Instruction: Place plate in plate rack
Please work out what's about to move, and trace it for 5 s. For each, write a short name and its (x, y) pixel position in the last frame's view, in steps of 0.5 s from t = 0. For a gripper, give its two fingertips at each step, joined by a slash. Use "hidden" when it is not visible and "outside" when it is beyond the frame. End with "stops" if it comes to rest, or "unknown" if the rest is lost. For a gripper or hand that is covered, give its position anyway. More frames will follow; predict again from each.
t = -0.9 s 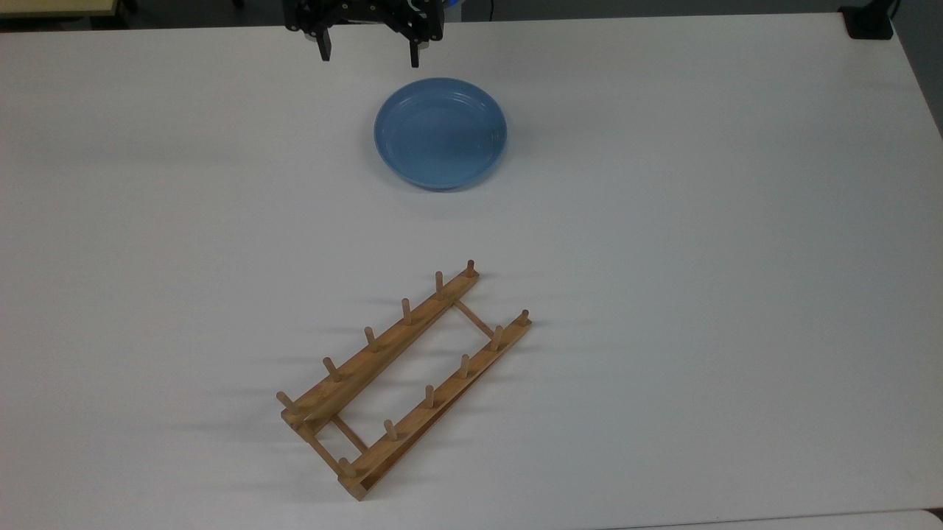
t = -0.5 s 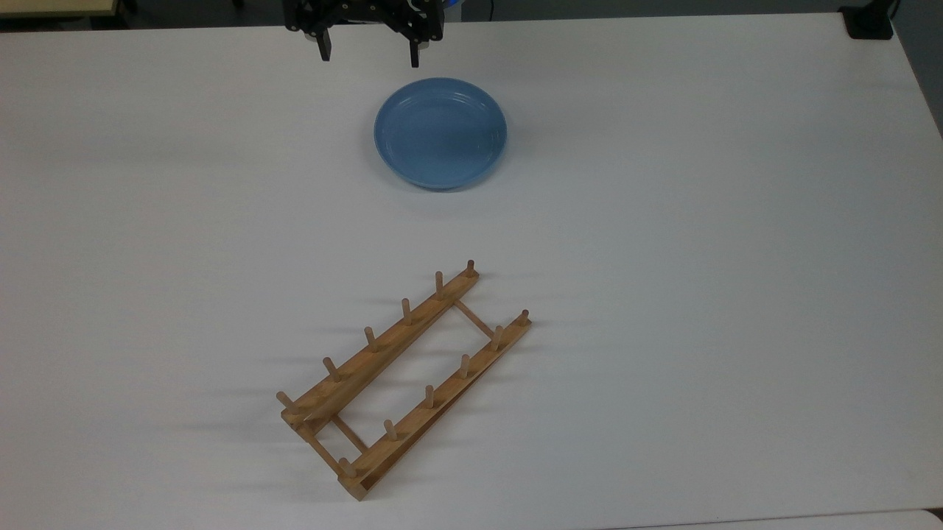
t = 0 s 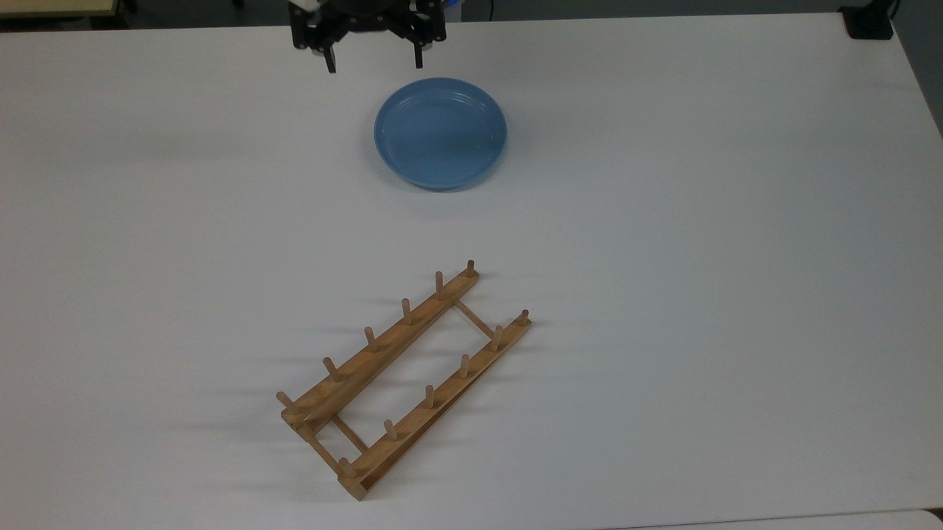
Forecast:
blue plate: (441, 134) (441, 134) (436, 132) (430, 136) (439, 174) (428, 257) (411, 313) (417, 326) (413, 323) stops
black two-finger gripper: (332, 72)/(418, 68) (349, 125)/(411, 109) (365, 142)/(390, 132) (368, 140)/(375, 137) (362, 168)/(371, 165) (339, 217)/(352, 211) (328, 253)/(343, 247) (344, 274)/(365, 274) (339, 272)/(396, 292) (345, 233)/(434, 263) (360, 142)/(451, 156)

